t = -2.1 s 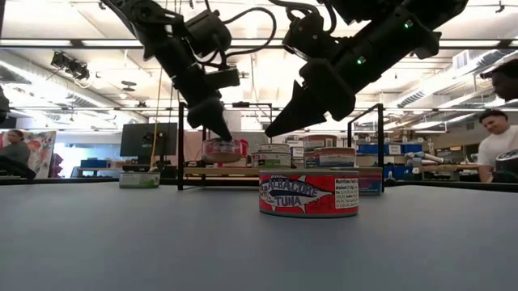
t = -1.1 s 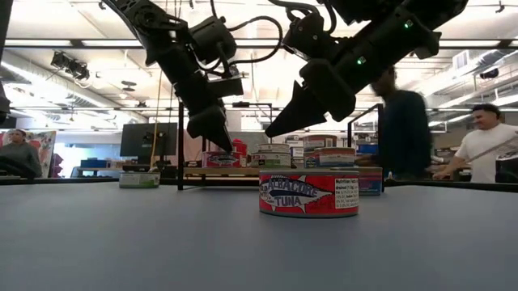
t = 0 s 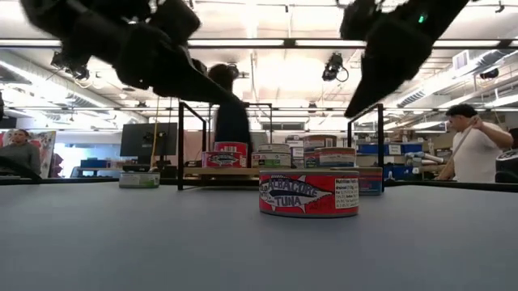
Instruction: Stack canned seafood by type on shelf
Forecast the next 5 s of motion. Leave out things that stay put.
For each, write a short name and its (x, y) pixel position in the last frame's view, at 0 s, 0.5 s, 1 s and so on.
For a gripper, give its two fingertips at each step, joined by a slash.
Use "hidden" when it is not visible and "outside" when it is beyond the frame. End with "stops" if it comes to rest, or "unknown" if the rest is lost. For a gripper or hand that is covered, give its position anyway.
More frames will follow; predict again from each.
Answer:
blue and pink seafood can: (358, 181) (356, 181) (353, 179) (344, 171) (333, 158) (325, 151) (312, 158) (310, 165) (307, 168) stops
robot's left gripper: (234, 101)/(230, 99) (222, 89)/(221, 88) (221, 91)/(220, 91) (221, 91)/(220, 91) (220, 93)/(220, 93) stops
robot's right gripper: (346, 115)/(346, 116) (335, 160)/(340, 158) (335, 176)/(339, 173) (335, 164)/(335, 163) (331, 136)/(331, 136) (320, 114)/(320, 114) (305, 127)/(305, 127) (303, 134)/(303, 135) (297, 125)/(300, 131) (300, 105)/(303, 113) (305, 114)/(310, 120)

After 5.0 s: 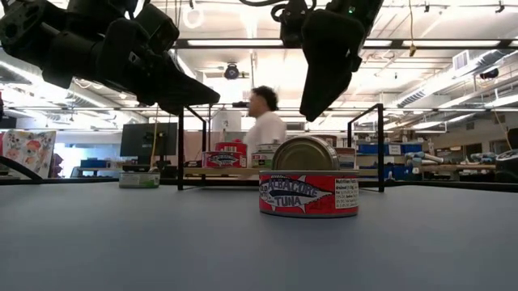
blue and pink seafood can: (306, 169) (306, 169) (306, 169) (306, 169) (314, 143) (324, 113) (331, 125) (334, 131) (334, 133) stops
robot's right gripper: (305, 114)/(310, 120) (302, 112)/(307, 119) (304, 124)/(308, 129) (310, 145)/(313, 147) (312, 149)/(313, 149) (325, 106)/(324, 95) (335, 129)/(332, 114) (337, 139)/(334, 119) (337, 142)/(332, 120) (335, 145)/(330, 124) (333, 145)/(329, 124)

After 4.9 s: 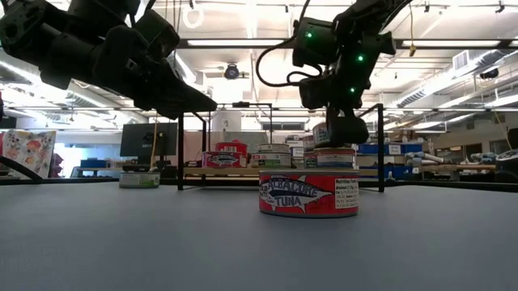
robot's left gripper: (216, 105)/(215, 105) (215, 106)/(215, 105) (216, 107)/(215, 106) (217, 106)/(217, 105) (217, 106)/(217, 106) (218, 107)/(218, 106) (218, 106)/(218, 105) (227, 98)/(227, 97) (237, 96)/(237, 95) (208, 92)/(208, 92) (153, 151)/(153, 151)
robot's right gripper: (332, 144)/(328, 123) (327, 137)/(326, 115) (329, 133)/(328, 114) (328, 131)/(328, 129) (324, 113)/(324, 113) (324, 124)/(324, 124) (319, 131)/(319, 131) (314, 128)/(314, 128) (299, 95)/(299, 95) (295, 81)/(295, 81) (301, 93)/(301, 93)

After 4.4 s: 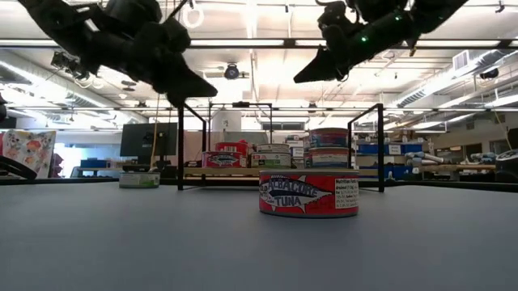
green and white seafood can: (139, 180) (139, 180) (139, 180) (139, 180) (141, 180) (136, 172) (145, 168) (151, 167) stops
robot's left gripper: (218, 91)/(218, 91) (160, 140)/(160, 140) (144, 166)/(145, 167) (140, 164)/(140, 170) (134, 176)/(134, 182) (134, 182)/(134, 182) (133, 171)/(133, 171) (143, 139)/(143, 141) (146, 140)/(148, 144) (145, 145)/(147, 147) (146, 158)/(148, 160)
robot's right gripper: (293, 79)/(293, 79) (300, 92)/(300, 92) (301, 92)/(301, 92) (299, 79)/(299, 79) (297, 73)/(297, 73) (297, 73)/(297, 73) (297, 71)/(297, 71) (297, 69)/(297, 69) (301, 61)/(300, 62) stops

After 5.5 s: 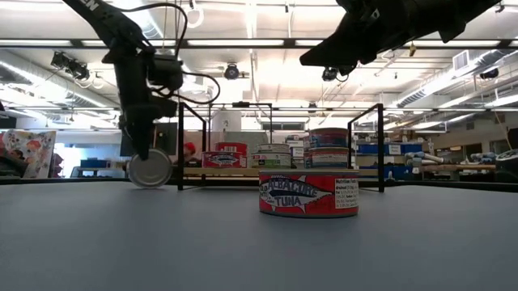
green and white seafood can: (151, 167) (127, 146) (142, 113) (183, 79) (208, 57) (211, 59) (213, 66) (223, 69) (245, 65) (266, 38) (266, 34)
robot's left gripper: (143, 160)/(145, 160) (119, 138)/(123, 136) (125, 101)/(130, 95) (177, 79)/(180, 61) (192, 69)/(194, 51) (194, 65)/(196, 47) (198, 71)/(201, 53) (205, 68)/(208, 51) (235, 72)/(237, 55) (254, 49)/(254, 30) (253, 49)/(254, 31)
robot's right gripper: (301, 60)/(301, 61) (301, 60)/(300, 60) (293, 43)/(293, 43) (292, 40)/(292, 40) (294, 38)/(294, 38) (287, 22)/(287, 23) (277, 48)/(277, 48) (296, 58)/(296, 55) (331, 56)/(330, 51) (302, 57)/(298, 35) (285, 42)/(281, 14)

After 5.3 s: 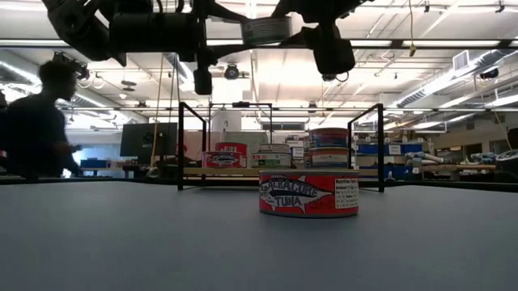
green and white seafood can: (266, 31) (266, 20) (267, 40) (269, 63) (271, 85) (270, 108) (270, 131) (270, 141) (271, 143) stops
robot's left gripper: (255, 42)/(255, 22) (255, 35)/(254, 16) (257, 36)/(254, 1) (253, 38)/(252, 4) (235, 41)/(241, 19) (226, 40)/(234, 21) (225, 40)/(233, 21) (225, 37)/(233, 17) (224, 42)/(232, 24) stops
robot's right gripper: (281, 47)/(274, 20) (273, 28)/(269, 7) (270, 25)/(267, 6) (273, 29)/(271, 11) (275, 82)/(274, 68) (276, 129)/(273, 117) (274, 146)/(271, 133) (275, 148)/(272, 128) (279, 151)/(278, 132) (280, 147)/(279, 131) (280, 142)/(281, 128)

